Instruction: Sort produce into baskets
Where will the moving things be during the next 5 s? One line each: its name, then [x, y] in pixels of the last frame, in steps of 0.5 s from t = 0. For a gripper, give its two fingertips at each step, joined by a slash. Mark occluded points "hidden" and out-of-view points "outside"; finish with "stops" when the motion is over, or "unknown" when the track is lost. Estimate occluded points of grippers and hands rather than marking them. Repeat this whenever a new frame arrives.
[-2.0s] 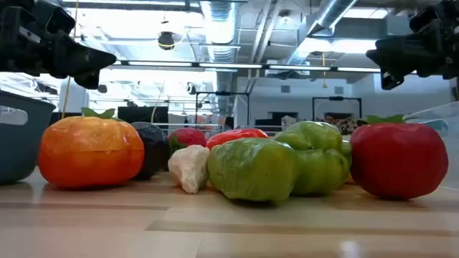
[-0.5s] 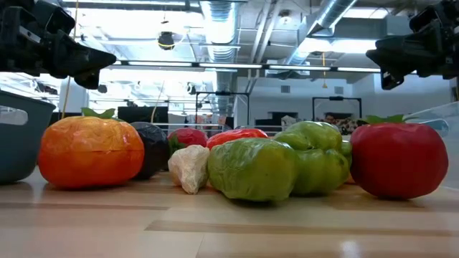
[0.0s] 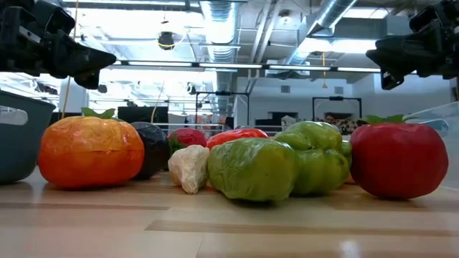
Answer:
robot's left gripper: [113, 61]/[113, 61] [114, 61]/[114, 61] [120, 64]/[119, 62] [125, 70]/[120, 59] [126, 74]/[121, 57] [124, 56]/[123, 38] [128, 55]/[131, 43] [137, 44]/[141, 33] [138, 45]/[141, 31] [138, 46]/[140, 26] [131, 67]/[138, 54]

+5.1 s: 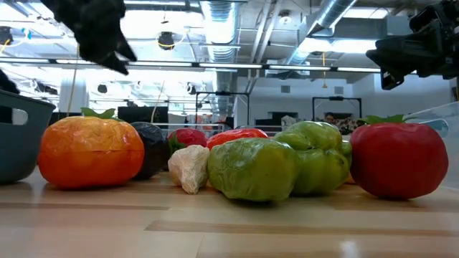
small orange fruit: hidden hidden hidden hidden hidden hidden hidden [169, 100] [178, 85] [153, 92] [127, 95]
robot's left gripper: [128, 79]/[135, 68] [118, 114]/[126, 110] [113, 130]/[118, 128] [100, 150]/[111, 155] [89, 166]/[95, 176] [94, 163]/[99, 169] [122, 149]/[127, 152] [173, 108]/[179, 106] [174, 98]/[182, 97] [144, 100]/[153, 104] [115, 99]/[126, 107]

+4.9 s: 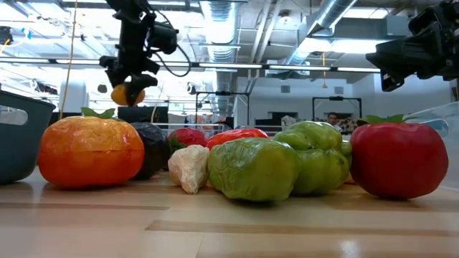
robot's left gripper: [118, 99]/[129, 106] [113, 102]/[126, 109] [112, 102]/[126, 109] [112, 101]/[128, 109] [120, 91]/[137, 97] [123, 84]/[140, 88] [129, 82]/[145, 87] [148, 79]/[162, 80] [183, 60]/[194, 55] [192, 71]/[200, 65] [194, 71]/[199, 60]
robot's right gripper: [374, 52]/[365, 60] [374, 52]/[365, 60] [373, 52]/[365, 60] [374, 45]/[365, 53] [383, 13]/[362, 36] [384, 11]/[361, 37] [385, 9]/[360, 38] outside/[361, 30] outside/[343, 6] outside/[306, 17] [278, 26]/[279, 51]

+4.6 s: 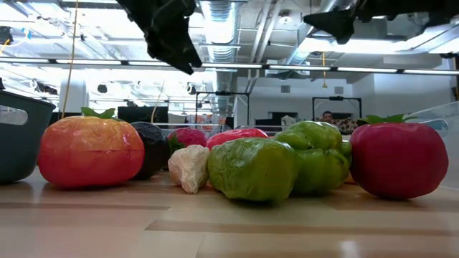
small green gourd: hidden hidden hidden hidden hidden hidden [304, 85] [330, 88] [350, 95] [355, 117] hidden
robot's left gripper: [193, 75]/[200, 68] [194, 69]/[198, 57] stops
robot's right gripper: outside/[301, 21] [274, 44]/[278, 65] [271, 94]/[281, 107] [276, 139]/[288, 143] [278, 153]/[288, 154] [279, 126]/[289, 132] [307, 80]/[317, 88] [331, 85]/[347, 86] [345, 96]/[363, 94] [349, 118]/[368, 113] [348, 121]/[369, 114]

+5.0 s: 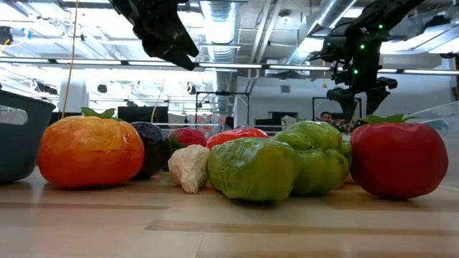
red bell pepper: [239, 150] [239, 150] [239, 150] [239, 150] [239, 150] [239, 150] [239, 150] [239, 150] [239, 150] [239, 149] [239, 141]
white garlic bulb: [189, 168] [189, 168] [189, 168] [189, 168] [189, 168] [189, 168] [189, 168] [189, 168] [189, 168] [187, 168] [177, 167]
robot's left gripper: [194, 68]/[197, 55] [208, 53]/[214, 35] [233, 16]/outside [230, 17]/outside [226, 28]/outside [227, 30]/outside [238, 43]/[244, 10] [241, 59]/[246, 29] [240, 97]/[243, 83] [241, 135]/[242, 129] [236, 153]/[238, 153]
robot's right gripper: [348, 121]/[369, 114] [347, 117]/[368, 111] [337, 92]/[357, 91] [325, 82]/[341, 83] [311, 63]/[324, 70] [310, 61]/[323, 68] stops

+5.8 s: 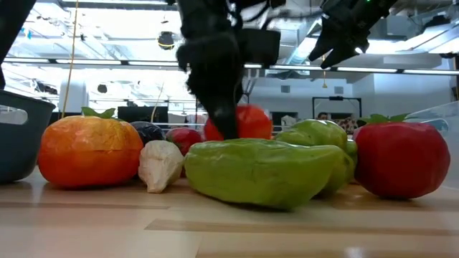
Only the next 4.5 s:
red bell pepper: [238, 128] [223, 109] [207, 90] [200, 92] [199, 93] hidden hidden hidden hidden hidden
robot's left gripper: [238, 135]/[234, 137] [234, 80]/[235, 80] [204, 86]/[207, 92] [194, 98]/[202, 100] [193, 97]/[203, 100] [193, 97]/[203, 100] [192, 95]/[203, 100] [189, 91]/[199, 94] [172, 73]/[182, 70] [156, 82]/[166, 76]
robot's right gripper: [309, 60]/[322, 67] [309, 60]/[322, 67] [309, 60]/[322, 67] [309, 60]/[322, 67] [309, 60]/[322, 67] [309, 60]/[322, 67] [309, 60]/[322, 67] [308, 59]/[321, 66] [289, 44]/[300, 57] [274, 85]/[287, 95]

